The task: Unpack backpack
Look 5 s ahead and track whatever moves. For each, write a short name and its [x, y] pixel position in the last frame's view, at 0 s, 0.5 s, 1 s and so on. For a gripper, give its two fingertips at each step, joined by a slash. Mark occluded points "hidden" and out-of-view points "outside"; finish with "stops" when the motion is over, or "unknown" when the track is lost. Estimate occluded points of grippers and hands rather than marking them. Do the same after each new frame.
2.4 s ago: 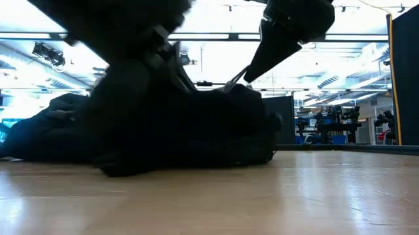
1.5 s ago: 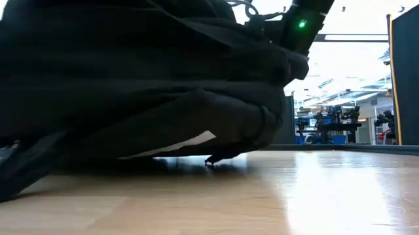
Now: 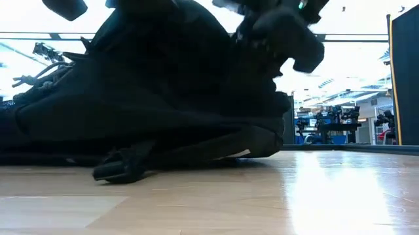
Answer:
black backpack: [144, 98] [148, 102] [164, 110] [186, 118] [198, 121] [208, 117] [215, 113] [222, 109] [223, 106] [215, 108] [217, 117]
robot's left gripper: [184, 14]/[184, 14] outside [142, 34]/[142, 34] [133, 74]/[133, 74] [127, 108]/[128, 108] [146, 67]/[150, 73] [153, 34]/[160, 42] [178, 14]/[184, 12] outside outside [227, 77]/[236, 88]
robot's right gripper: [217, 103]/[214, 99] [273, 128]/[273, 128] [339, 155]/[339, 155] [388, 155]/[388, 155] [388, 149]/[388, 149] [400, 151]/[400, 151] [402, 151]/[402, 151] [400, 145]/[400, 145] [382, 135]/[382, 135] [364, 135]/[364, 135] [359, 133]/[359, 133]

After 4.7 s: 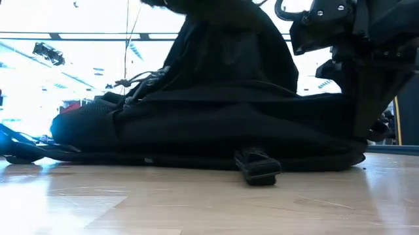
black backpack: [213, 110] [219, 122] [229, 124] [217, 114] [213, 100] [215, 100] [213, 114] [215, 113] [213, 117] [202, 124] [194, 124]
robot's left gripper: [259, 27]/[264, 29] [210, 86]/[218, 100] [188, 109]/[193, 115] [168, 124]/[171, 125] [170, 125]/[172, 126] [171, 125]/[173, 125] stops
robot's right gripper: [358, 134]/[358, 134] [369, 131]/[369, 131] outside [389, 104]/[387, 104] [350, 9]/[346, 11] [265, 8]/[263, 9] [268, 67]/[265, 68] [266, 45]/[262, 46] [259, 91]/[247, 83] [266, 133]/[246, 108] [244, 131]/[237, 120]

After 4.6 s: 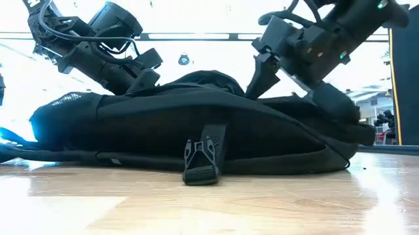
black backpack: [200, 125] [193, 124] [203, 113] [206, 112] [205, 113] [204, 115] [203, 116] [189, 125] [180, 131] [183, 126] [186, 102]
white mesh pouch: hidden hidden hidden hidden hidden hidden hidden [216, 108] [203, 117] [203, 104] [192, 59]
robot's right gripper: [259, 132]/[242, 108] [238, 125]/[235, 120] [208, 55]/[208, 55] outside [262, 78]/[255, 73] [223, 81]/[215, 61] [227, 81]/[218, 59] [190, 125]/[184, 95] [172, 142]/[170, 122] [184, 113]/[184, 113] [189, 38]/[189, 38]

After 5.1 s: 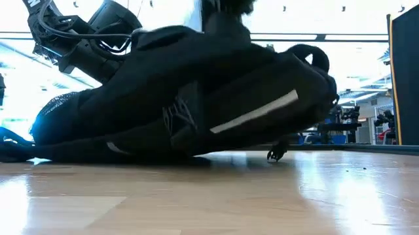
black backpack: [187, 97] [183, 106] [179, 114] stops
white mesh pouch: [190, 49] [207, 44] [230, 45] [275, 70] [319, 88] [305, 93] [337, 117] [365, 129] [373, 123] [370, 115] [374, 116]
robot's left gripper: [176, 121]/[177, 121] [169, 130]/[170, 130] [158, 140]/[159, 142] [158, 140]/[159, 142] [159, 140]/[160, 141] [161, 138]/[162, 139] [161, 138]/[162, 139] [163, 136]/[164, 137] stops
robot's right gripper: [187, 27]/[187, 27] outside outside [303, 63]/[303, 63] [326, 68]/[326, 68] [299, 48]/[299, 48] [329, 117]/[329, 117] [366, 142]/[361, 141] [399, 117]/[370, 127] outside/[303, 51] [324, 77]/[303, 96]

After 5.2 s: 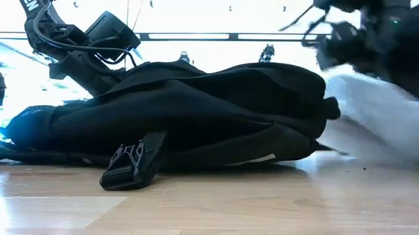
black backpack: [179, 117] [179, 116] [183, 116] [200, 116] [200, 125] [200, 119] [201, 116] [191, 125] [190, 116] [183, 85] [183, 99]
white mesh pouch: [380, 119] [381, 128] [381, 128] [383, 124] [378, 127] [377, 127] [376, 127] [373, 129] [369, 129] [363, 129] [363, 129]
robot's left gripper: [164, 135]/[164, 136] [164, 135]/[165, 136] [171, 127]/[171, 128] [172, 124]/[173, 125] [168, 114]/[171, 117] [167, 125]/[170, 127] [176, 118]/[179, 120] [180, 113]/[182, 116] stops
robot's right gripper: [402, 126]/[378, 132] [325, 75]/[317, 79] [211, 99]/[209, 97] [224, 146]/[221, 143] [226, 177]/[225, 175] [208, 116]/[209, 115] [216, 140]/[222, 136] [224, 170]/[229, 166] [214, 137]/[214, 137] [200, 83]/[200, 83] [185, 52]/[185, 52]

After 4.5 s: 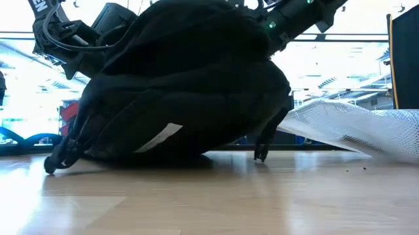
black backpack: [183, 85] [183, 99] [183, 114] [183, 114] [183, 114] [183, 114] [188, 116] [196, 120] [196, 120] [196, 121] [196, 127]
white mesh pouch: [363, 129] [363, 129] [363, 129] [363, 129] [363, 129] [364, 130] [368, 131] [375, 132] stops
black cable: hidden hidden [221, 16] [266, 16] [254, 48] [256, 108] [279, 147] [302, 148] [308, 149] [314, 150] [314, 150]
robot's right gripper: [200, 83]/[200, 83] [185, 52]/[185, 52] outside outside [261, 14]/[261, 14] [230, 78]/[230, 78] [283, 136]/[283, 136] [283, 125]/[288, 121] [285, 83]/[296, 78] [219, 53]/[222, 58] [211, 141]/[211, 139]

